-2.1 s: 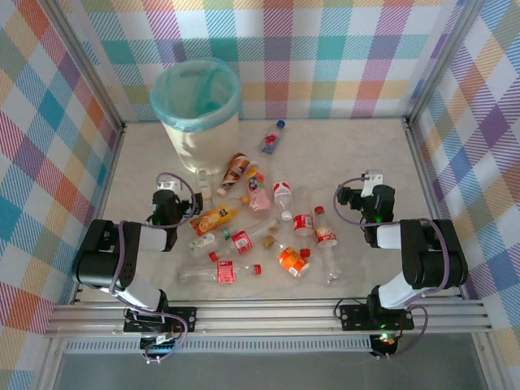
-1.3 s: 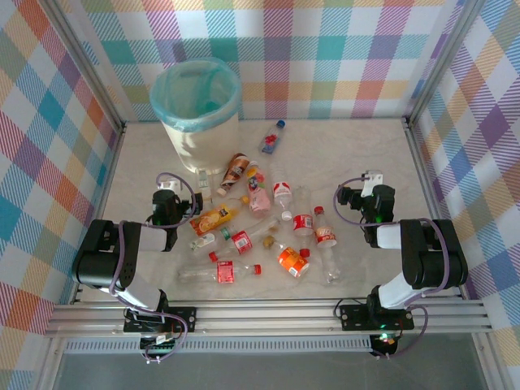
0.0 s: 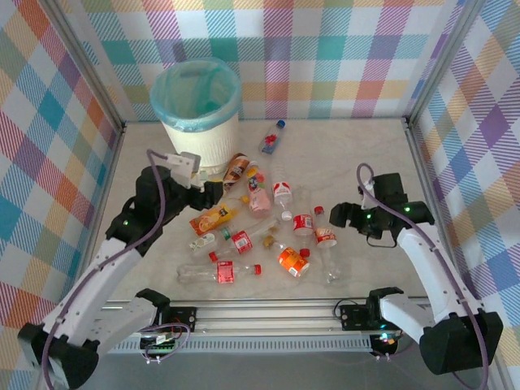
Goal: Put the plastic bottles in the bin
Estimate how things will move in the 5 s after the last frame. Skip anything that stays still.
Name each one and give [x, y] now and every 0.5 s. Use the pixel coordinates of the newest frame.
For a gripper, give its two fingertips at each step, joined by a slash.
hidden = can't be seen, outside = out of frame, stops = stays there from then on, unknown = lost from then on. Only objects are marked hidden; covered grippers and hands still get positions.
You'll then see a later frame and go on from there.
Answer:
clear cola bottle with red cap: [327, 245] [327, 245] [332, 243] [337, 221] [330, 184] [313, 173] [296, 181] [287, 178] [269, 159] [228, 109] [201, 77]
robot's left gripper: [196, 173]/[220, 181] [221, 174]/[243, 181] [224, 166]/[246, 172] [222, 149]/[246, 155] [259, 132]/[275, 132] [286, 134]/[298, 137] [288, 137]/[297, 139] [286, 136]/[291, 137] [268, 121]/[275, 122] [193, 53]/[202, 52] [166, 33]/[176, 31]
robot's right gripper: [332, 219]/[356, 226] [320, 245]/[344, 249] [321, 250]/[341, 254] [329, 240]/[344, 244] [319, 187]/[330, 187] [298, 186]/[305, 182] [285, 197]/[291, 191] [279, 197]/[286, 191] [281, 188]/[298, 175] [267, 137]/[289, 127] [234, 112]/[254, 109]

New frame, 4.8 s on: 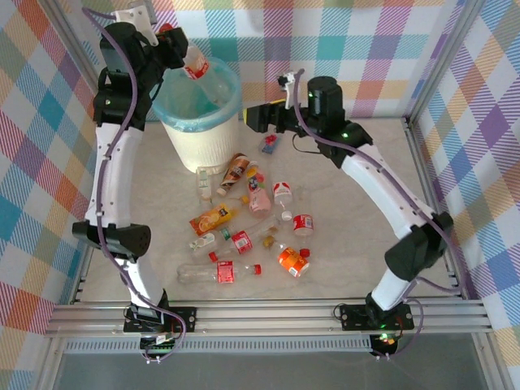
clear cola bottle with red cap: [201, 71] [202, 85] [204, 98] [197, 109] hidden hidden [193, 116] hidden hidden hidden [193, 116]
clear cola bottle with red cap: [302, 220] [302, 220] [302, 220] [302, 220] [302, 220] [304, 219] [306, 218] [313, 209] [313, 179] [307, 165] [297, 163]
robot's left gripper: [169, 33]/[178, 31] [183, 53]/[191, 52] [187, 76]/[204, 74] [176, 61]/[196, 59] [224, 135]/[242, 141] [217, 155]/[236, 162] [210, 158]/[230, 165] [207, 152]/[228, 156] [230, 130]/[249, 132] [271, 131]/[287, 137] [285, 136]/[299, 143]
robot's right gripper: [245, 113]/[265, 107] [229, 123]/[247, 121] [229, 133]/[248, 131] [243, 139]/[263, 135] [281, 192]/[305, 187] [292, 218]/[314, 216] [293, 226]/[313, 224] [303, 217]/[319, 216] [308, 188]/[325, 183] [293, 180]/[306, 169] [286, 184]/[296, 171]

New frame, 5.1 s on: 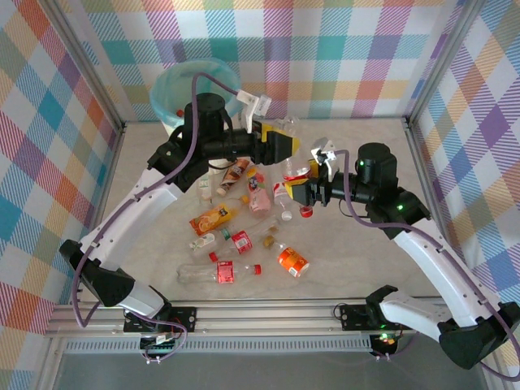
clear cola bottle with red cap: [295, 163] [291, 158] [264, 125] [212, 63] [188, 76] hidden hidden hidden hidden hidden hidden
robot's left gripper: [286, 135]/[299, 143] [287, 135]/[297, 141] [252, 100]/[266, 104] [191, 41]/[209, 41] [171, 60]/[188, 57] [188, 91]/[208, 87] [183, 68]/[205, 64] [212, 117]/[233, 126] [219, 163]/[238, 170] [207, 163]/[228, 169] [205, 162]/[227, 168]
robot's right gripper: [286, 185]/[295, 171] [284, 184]/[295, 168] [280, 166]/[300, 144] [269, 144]/[290, 123] [263, 152]/[283, 132] [261, 156]/[280, 137] [261, 157]/[280, 138] [269, 168]/[294, 156] [269, 185]/[292, 179] [271, 195]/[292, 191] [279, 194]/[294, 192]

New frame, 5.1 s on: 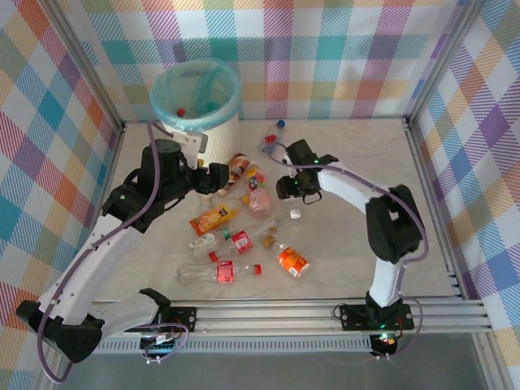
clear water bottle with white cap: [289, 184] [291, 158] [275, 167] [269, 169] [262, 154] [195, 70] [186, 80] [178, 95] [179, 107] [180, 111] hidden
robot's left gripper: [204, 162]/[227, 167] [228, 139]/[251, 139] [255, 134]/[273, 133] [258, 139]/[272, 137] [246, 124]/[261, 121] [164, 47]/[180, 40] [158, 56]/[175, 50] [146, 65]/[165, 60] [148, 71]/[173, 65] [154, 69]/[176, 64] [191, 79]/[217, 81]
robot's right gripper: [282, 193]/[297, 190] [286, 174]/[301, 169] [274, 184]/[286, 177] [269, 186]/[281, 177] [266, 183]/[282, 171] [264, 174]/[280, 161] [257, 170]/[272, 157] [252, 178]/[267, 165] [249, 183]/[263, 170] [250, 184]/[265, 172] [258, 188]/[278, 180]

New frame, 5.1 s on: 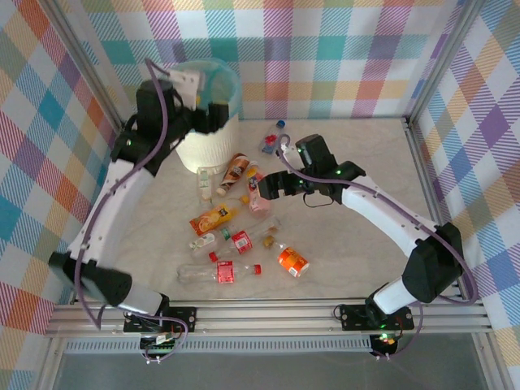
pink-label drink bottle: [258, 190] [258, 190] [260, 189] [265, 188] [275, 183] [278, 178] [277, 172] [272, 162] [229, 105] [185, 79] [182, 87]
robot's left gripper: [199, 99]/[224, 105] [205, 185]/[225, 196] [183, 186]/[207, 197] [180, 189]/[204, 199] [186, 165]/[211, 168] [229, 133]/[248, 129] [259, 135]/[271, 133] [262, 135]/[267, 134] [200, 64]/[208, 63] [159, 42]/[168, 40] [162, 55]/[170, 54]
robot's right gripper: [260, 189]/[281, 183] [250, 192]/[272, 189] [250, 198]/[271, 195] [257, 197]/[271, 195] [267, 195]/[281, 193] [272, 189]/[283, 183] [268, 188]/[277, 179] [265, 191]/[278, 178] [264, 161]/[287, 144] [254, 153]/[277, 141] [248, 157]/[270, 145]

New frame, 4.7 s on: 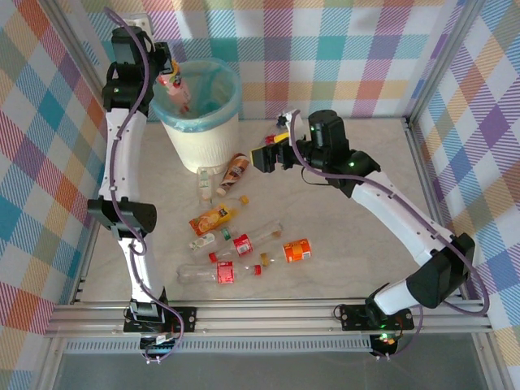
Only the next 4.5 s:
pink-label drink bottle: [175, 85] [186, 88] [193, 96] [193, 96] [200, 87] [208, 87] [205, 92] [193, 95] [188, 113] [203, 114]
robot's left gripper: [152, 48]/[161, 47] [168, 56]/[176, 56] [178, 66]/[186, 66] [178, 66]/[184, 66] [177, 55]/[184, 54] [199, 66]/[206, 66] [194, 62]/[201, 62] [177, 65]/[184, 64] [181, 94]/[188, 94] [177, 94]/[195, 93]
robot's right gripper: [251, 153]/[274, 141] [248, 157]/[270, 146] [248, 158]/[269, 146] [247, 159]/[268, 147] [248, 161]/[269, 149] [248, 163]/[268, 151] [248, 165]/[269, 154] [247, 168]/[268, 157] stops

